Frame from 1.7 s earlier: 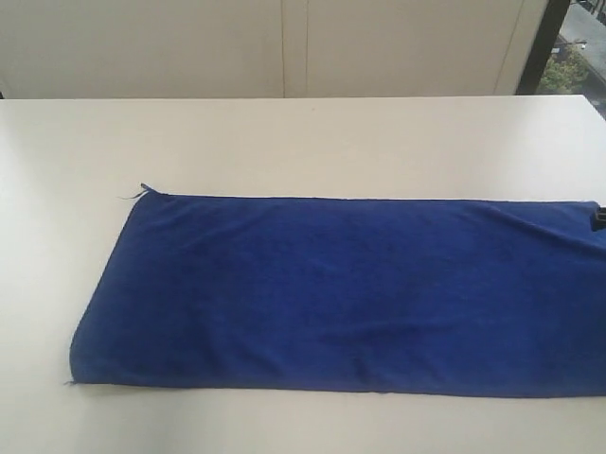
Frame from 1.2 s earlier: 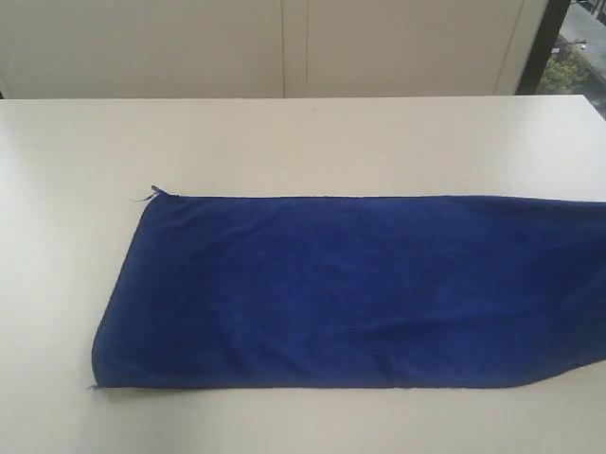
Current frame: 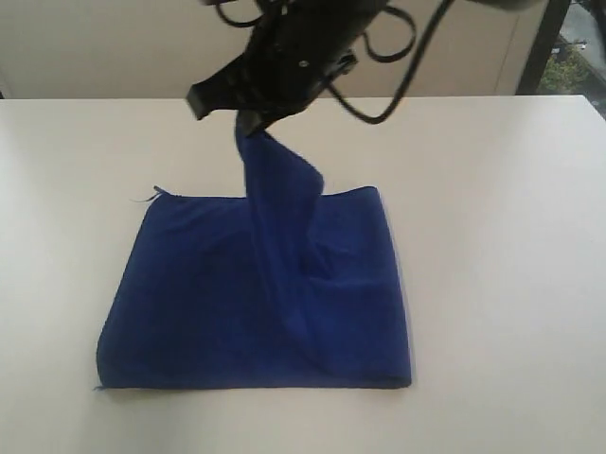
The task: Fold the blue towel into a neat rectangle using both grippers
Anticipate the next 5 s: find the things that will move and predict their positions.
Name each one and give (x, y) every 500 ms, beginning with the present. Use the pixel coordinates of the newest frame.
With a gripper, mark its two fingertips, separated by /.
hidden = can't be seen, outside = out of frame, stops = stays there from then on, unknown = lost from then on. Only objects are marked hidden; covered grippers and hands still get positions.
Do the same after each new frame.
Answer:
blue towel: (262, 286) (258, 293) (249, 295) (249, 295) (249, 295) (273, 287) (318, 280) (330, 295) (341, 296) (356, 284) (370, 272)
right gripper: (244, 132)/(251, 129) (170, 266)/(176, 261) (133, 260)/(139, 255) (115, 237)/(135, 230) (248, 224)/(260, 219) (360, 218)/(367, 215) (426, 233)/(432, 231) (420, 235)/(427, 233) (411, 224)/(418, 222) (410, 209)/(416, 207) (409, 194)/(415, 191)

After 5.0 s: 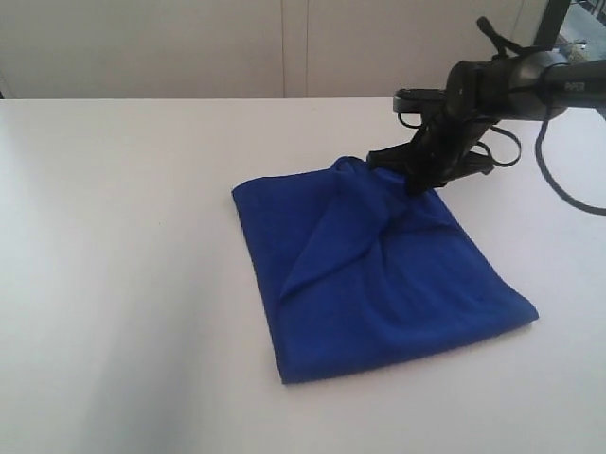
blue towel: (370, 272) (380, 265) (386, 260) (386, 260) (384, 260) (352, 272) (342, 275) (340, 276) (340, 276) (332, 277) (325, 278)
right gripper: (409, 194)/(415, 191) (413, 176)/(418, 173) (365, 202)/(371, 200) (314, 238)/(321, 236) (321, 253)/(328, 251) (285, 265)/(292, 262) (287, 264)/(294, 261) (278, 293)/(286, 290) (248, 358)/(256, 355) (232, 350)/(240, 346) (217, 341)/(224, 337)

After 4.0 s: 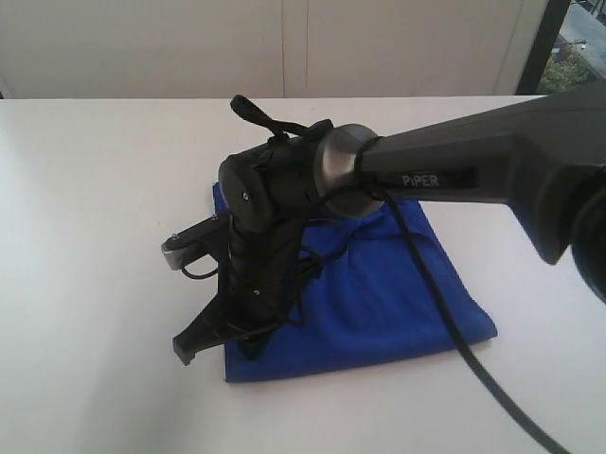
blue towel: (340, 276) (332, 277) (325, 278) stops
right gripper: (248, 358)/(256, 355) (232, 350)/(240, 346) (217, 341)/(224, 337) (246, 287)/(253, 284) (334, 195)/(340, 191) (375, 213)/(381, 208) (367, 215)/(385, 221) (367, 219)/(386, 226) (369, 219)/(386, 225) (371, 222)/(379, 225) (376, 178)/(382, 180)

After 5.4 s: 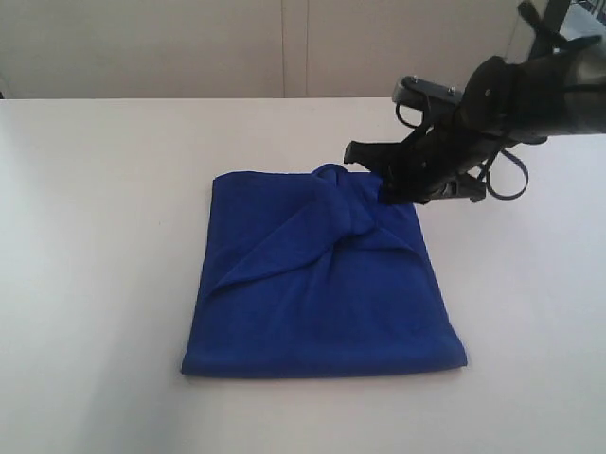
left gripper: outside outside outside outside outside outside outside outside outside (108, 214)/(111, 202) (199, 215)/(216, 201)
right gripper: (380, 199)/(386, 201) (371, 226)/(389, 234) (368, 226)/(384, 234) (368, 225)/(377, 231) (382, 193)/(387, 196) (385, 192)/(390, 195) (347, 185)/(352, 190) (321, 176)/(325, 183) (351, 176)/(355, 183) (382, 176)/(385, 183) (382, 180)/(386, 186)

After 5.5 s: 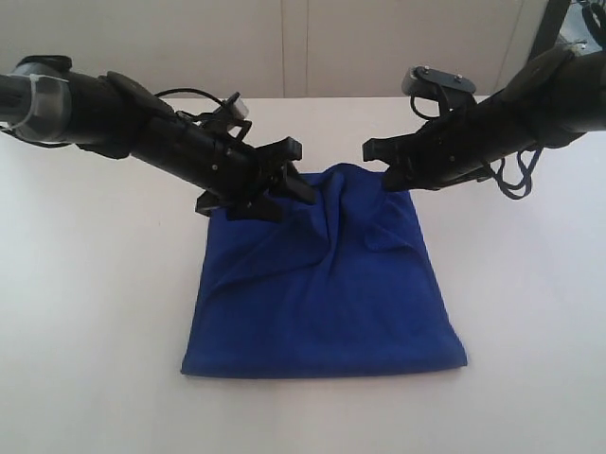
blue towel: (320, 279) (320, 279) (320, 279) (321, 277) (322, 276) (323, 278) (328, 279) (348, 322) (337, 320) (326, 316) (326, 291)
left gripper: (281, 215)/(314, 198) (292, 218)/(310, 206) (302, 220)/(306, 214) (265, 221)/(271, 214) (229, 221)/(236, 214) (229, 258)/(240, 249) (218, 317)/(231, 304) (180, 424)/(203, 401) (174, 354)/(193, 337) (180, 280)/(195, 267) (220, 216)/(230, 205)
right gripper: (383, 183)/(386, 189) (383, 183)/(386, 189) (383, 183)/(386, 189) (395, 176)/(399, 184) (407, 170)/(412, 179) (433, 185)/(438, 197) (476, 223)/(482, 237) (553, 253)/(560, 271) (516, 223)/(522, 239) (481, 194)/(488, 209) (450, 157)/(456, 171)

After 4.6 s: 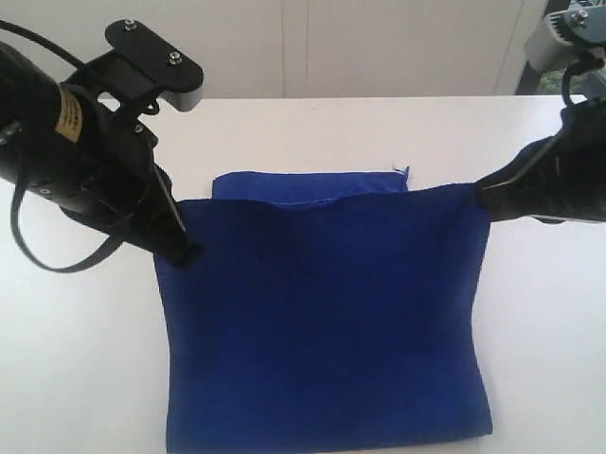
blue towel: (324, 314) (327, 285) (319, 268) (322, 260) (320, 266) (321, 273) (321, 273) (321, 274) (320, 274) stops
left gripper: (187, 263)/(201, 251) (228, 204)/(238, 194) (235, 157)/(243, 147) (248, 148)/(255, 139) (247, 164)/(254, 155) (250, 186)/(257, 177) (246, 191)/(253, 184) (243, 197)/(250, 190) (239, 203)/(247, 196) (238, 205)/(243, 192) (240, 204)/(237, 174)
right gripper: (475, 188)/(482, 204) (443, 149)/(450, 163) (423, 131)/(431, 140) (414, 122)/(423, 131) (408, 142)/(417, 148) (400, 154)/(407, 160) (393, 157)/(398, 163) (385, 160)/(389, 166) (379, 165)/(382, 171) (378, 169)/(388, 177) (379, 168)/(406, 180)

